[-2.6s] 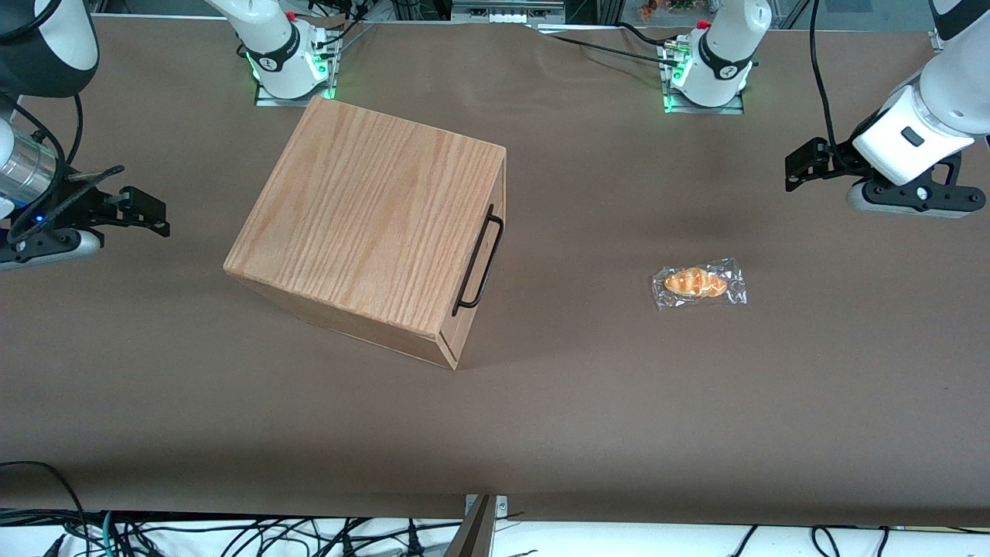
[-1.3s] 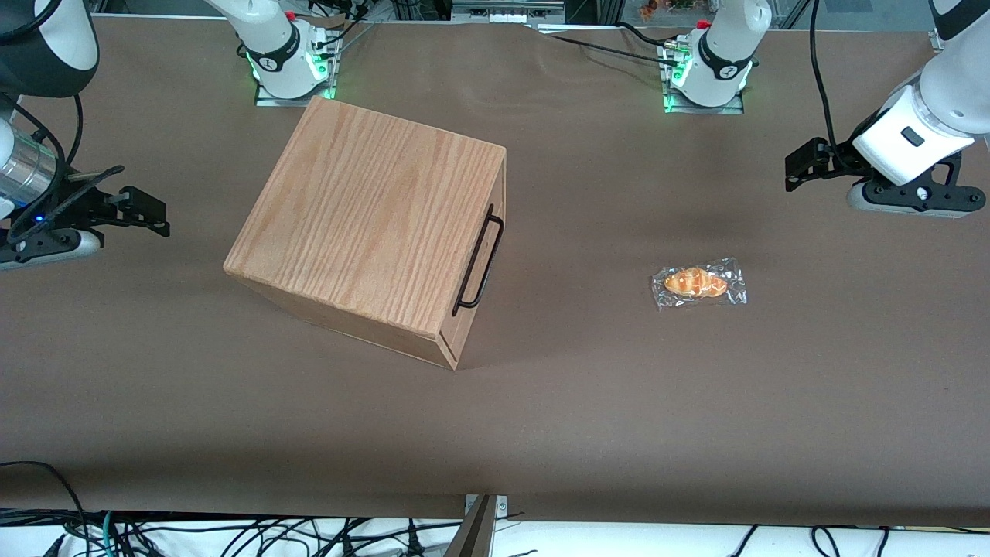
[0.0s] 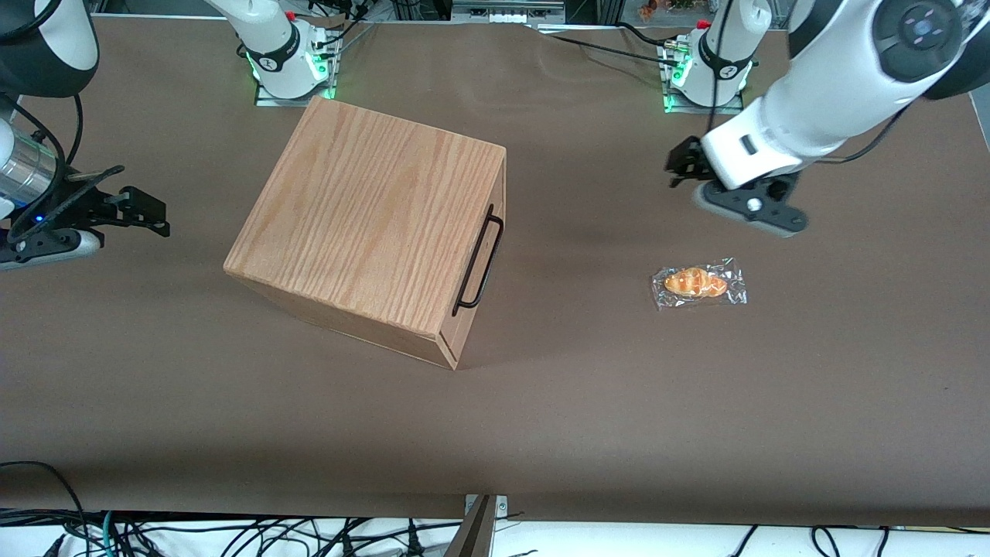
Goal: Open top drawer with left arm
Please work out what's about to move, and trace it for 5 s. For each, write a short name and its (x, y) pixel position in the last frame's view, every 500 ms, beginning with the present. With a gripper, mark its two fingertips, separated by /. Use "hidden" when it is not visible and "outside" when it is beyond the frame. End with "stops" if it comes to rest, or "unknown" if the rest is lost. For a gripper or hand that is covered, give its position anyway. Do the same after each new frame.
wooden drawer with black handle: (405, 237) (405, 237) (405, 237) (405, 237) (405, 237) (405, 237) (410, 238) (427, 244) (443, 247) (457, 252) (471, 255)
gripper: (676, 183)/(732, 202) (568, 236)/(617, 258) (506, 255)/(553, 274) (480, 254)/(526, 273) (483, 258)/(528, 277) (485, 266)/(530, 284) (490, 269)/(535, 287) (510, 274)/(555, 291) (525, 278)/(570, 295) (538, 283)/(583, 300) (552, 288)/(597, 305)

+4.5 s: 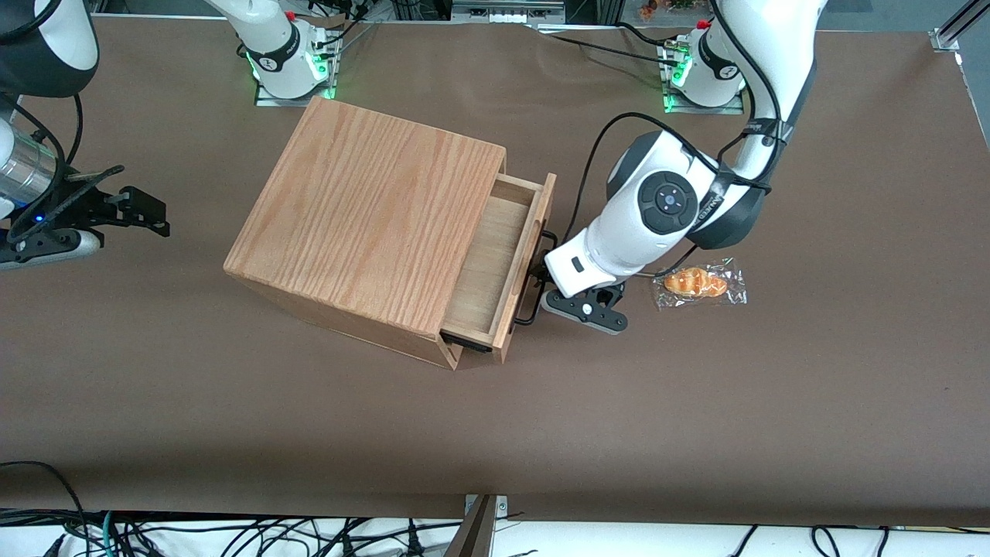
wooden drawer with black handle: (458, 252) (472, 255) (477, 257) (482, 258) stops
gripper: (539, 283)/(584, 300) (552, 288)/(597, 305) (554, 288)/(600, 305) (562, 290)/(608, 308) (567, 292)/(612, 309) (567, 291)/(612, 308) (567, 290)/(612, 308) (567, 290)/(613, 307) (564, 283)/(611, 301) (571, 273)/(618, 292) (647, 238)/(701, 254)

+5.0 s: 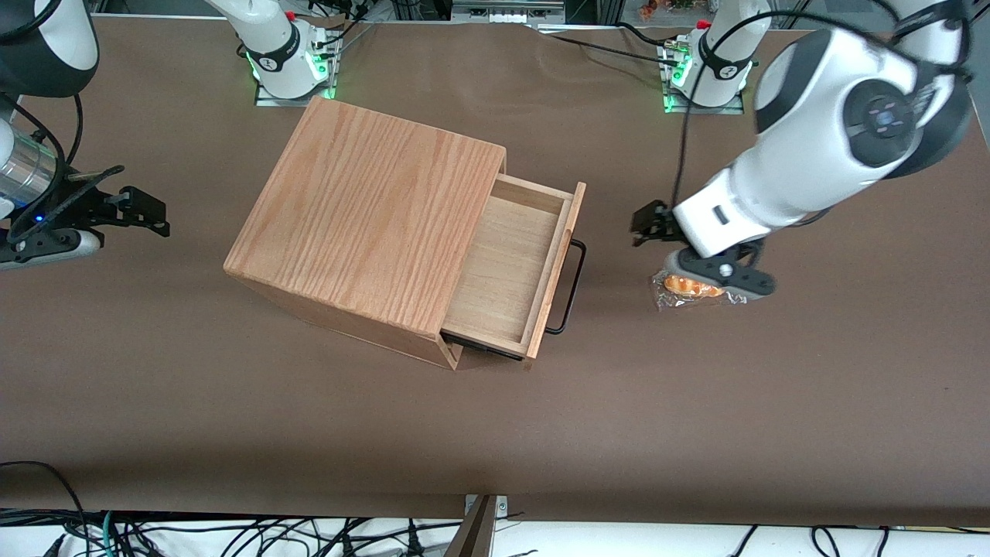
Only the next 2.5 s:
gripper: (636, 241)/(689, 258) (731, 214)/(792, 223) (765, 209)/(826, 213) (771, 201)/(831, 204) stops

